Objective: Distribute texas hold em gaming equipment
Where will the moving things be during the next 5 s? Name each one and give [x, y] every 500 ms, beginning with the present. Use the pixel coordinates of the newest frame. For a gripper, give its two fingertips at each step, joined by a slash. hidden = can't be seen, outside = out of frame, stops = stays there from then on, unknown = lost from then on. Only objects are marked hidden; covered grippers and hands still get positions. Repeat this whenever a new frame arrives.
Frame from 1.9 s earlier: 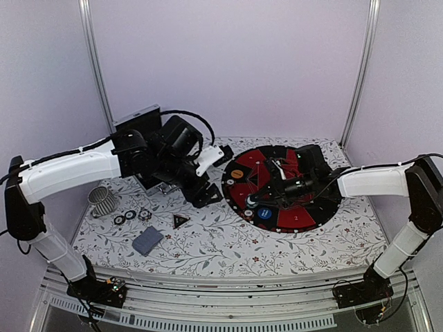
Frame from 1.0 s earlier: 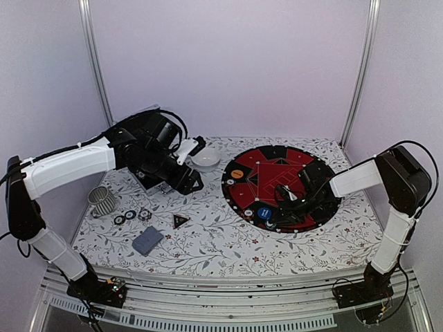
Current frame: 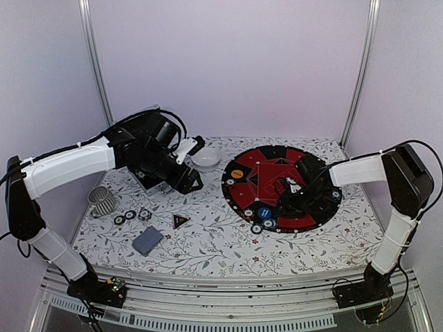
black and white poker chips: [144, 214] [144, 214] [144, 214] hidden hidden hidden hidden hidden hidden [210, 185] [210, 185]
robot's left gripper: [186, 175]/[201, 187] [148, 180]/[171, 187] [130, 206]/[154, 210] [138, 215]/[153, 217] [143, 216]/[150, 217] [148, 201]/[157, 203] [196, 185]/[203, 189] [210, 186]/[217, 190] [209, 185]/[216, 189] [207, 182]/[216, 188] [207, 179]/[219, 186]
robot's right gripper: [274, 214]/[283, 216] [273, 198]/[294, 197] [277, 189]/[302, 188] [278, 193]/[302, 192] stops

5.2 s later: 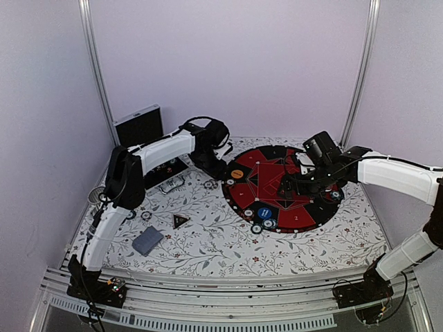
blue-backed card deck: [147, 241] [147, 241] [147, 241] [147, 241] [148, 242] [158, 237] [183, 220] [207, 205] [211, 203] stops
robot's left gripper: [208, 170]/[221, 179] [185, 150]/[204, 159] [141, 212]/[166, 222] [133, 234]/[157, 247] [134, 239]/[157, 254] [141, 244]/[155, 253] [152, 237]/[164, 245] [193, 206]/[201, 221] [197, 200]/[203, 217] [198, 200]/[204, 215] [197, 193]/[206, 219]
robot's right gripper: [277, 194]/[302, 193] [286, 174]/[310, 175] [289, 160]/[310, 160] [286, 166]/[306, 164] [286, 167]/[305, 165] [287, 166]/[306, 164] [284, 168]/[303, 167] [259, 179]/[272, 183] [231, 197]/[239, 204] [215, 195]/[219, 201] [213, 198]/[214, 199]

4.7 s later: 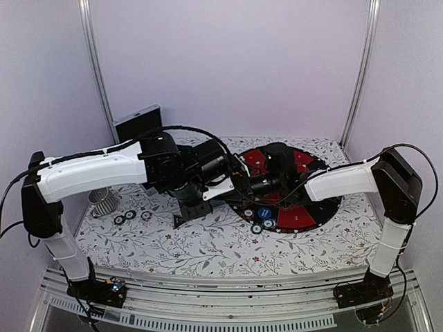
blue-backed card deck: [213, 203] [212, 201] [215, 192] [216, 192] [216, 191] [215, 190] stops
robot's left gripper: [198, 200]/[203, 215] [193, 186]/[206, 218] [199, 169]/[215, 204] [208, 175]/[220, 212] [210, 180]/[219, 207] [210, 181]/[218, 203] [210, 180]/[218, 202] [208, 181]/[216, 201] stops
robot's right gripper: [212, 196]/[214, 200] [218, 196]/[218, 197] [222, 187]/[222, 188] [223, 185]/[223, 187] [222, 185]/[222, 187] [222, 183]/[222, 188] [217, 179]/[222, 185] [219, 180]/[228, 184] [223, 179]/[231, 181] [229, 177]/[237, 178] [231, 178]/[236, 178]

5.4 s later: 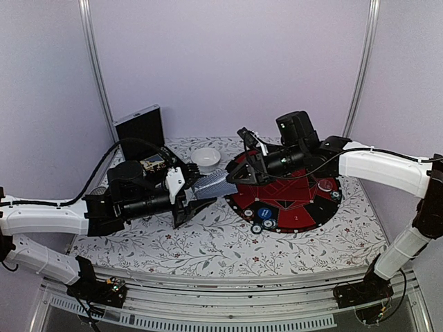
blue-backed card deck: [214, 187] [213, 186] [211, 186] [206, 185] [201, 187] [198, 185] [196, 184] [195, 184] [193, 184] [192, 185] [194, 199]
blue-backed playing card: [217, 190] [235, 215] [258, 251] [258, 251] [258, 251] [258, 251] [257, 253] [254, 257] stops
robot's left gripper: [207, 178]/[216, 198] [207, 178]/[215, 198] [207, 178]/[215, 197] [199, 178]/[208, 196] [194, 181]/[203, 199] [190, 177]/[200, 195] [189, 177]/[199, 195] [188, 177]/[198, 195] [187, 177]/[197, 196] [185, 177]/[195, 196] [190, 194]/[197, 212]
robot's right gripper: [228, 179]/[234, 180] [231, 177]/[235, 177] [235, 175]/[238, 175] [261, 196]/[270, 195] [253, 247]/[273, 233] [251, 263]/[266, 242] [254, 258]/[263, 242] [258, 253]/[259, 250] [257, 249]/[260, 247] [263, 250]/[276, 246] [262, 254]/[271, 253]

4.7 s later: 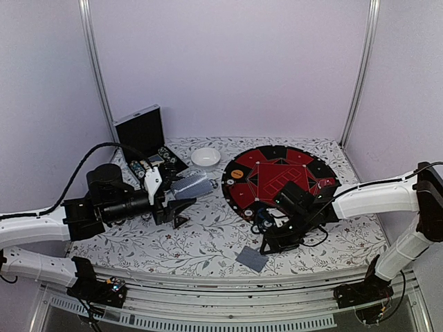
blue-backed card deck: [192, 187] [197, 209] [202, 231] [200, 228] [197, 223] [194, 221] [189, 216] stops
blue-backed playing card: [252, 259] [250, 259] [247, 259] [245, 257] [242, 257] [242, 257] [242, 257] [243, 257] [245, 255] [252, 250] [261, 241]
robot's left gripper: [186, 181]/[195, 199] [193, 213]/[199, 232] [198, 226]/[203, 245] [196, 221]/[202, 240] [193, 217]/[199, 236] [190, 216]/[197, 235] [183, 209]/[191, 229] stops
robot's right gripper: [261, 252]/[273, 250] [261, 257]/[269, 255] [257, 258]/[263, 257] [257, 259]/[257, 259] [260, 240]/[261, 240] [248, 246]/[265, 239] [233, 264]/[254, 247] [238, 264]/[253, 250] [240, 261]/[249, 252] [243, 256]/[251, 249] [261, 237]/[276, 230]

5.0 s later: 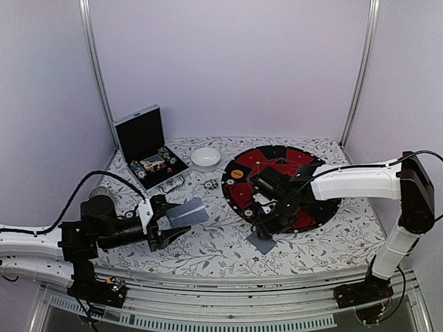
blue-backed card deck: [187, 214] [187, 214] [187, 214] [186, 210] [187, 202] [186, 188] [186, 186] [187, 187] [189, 191] stops
blue-backed playing card: [261, 241] [260, 242] [258, 243] [251, 210] [260, 148] [256, 164] [253, 173] stops
robot's left gripper: [182, 208]/[190, 228] [182, 208]/[190, 227] [182, 208]/[190, 227] [181, 202]/[189, 222] [183, 195]/[192, 215] [182, 181]/[192, 198] [182, 181]/[191, 199] [182, 182]/[191, 200] [186, 185]/[193, 204] stops
robot's right gripper: [259, 238]/[274, 231] [264, 241]/[273, 236] [265, 239]/[266, 239] [259, 207]/[260, 207] [264, 147]/[265, 147] [259, 163]/[260, 163] [259, 173]/[260, 173] [256, 164]/[269, 171] [210, 143]/[227, 139] [189, 185]/[205, 177] [197, 187]/[215, 176]

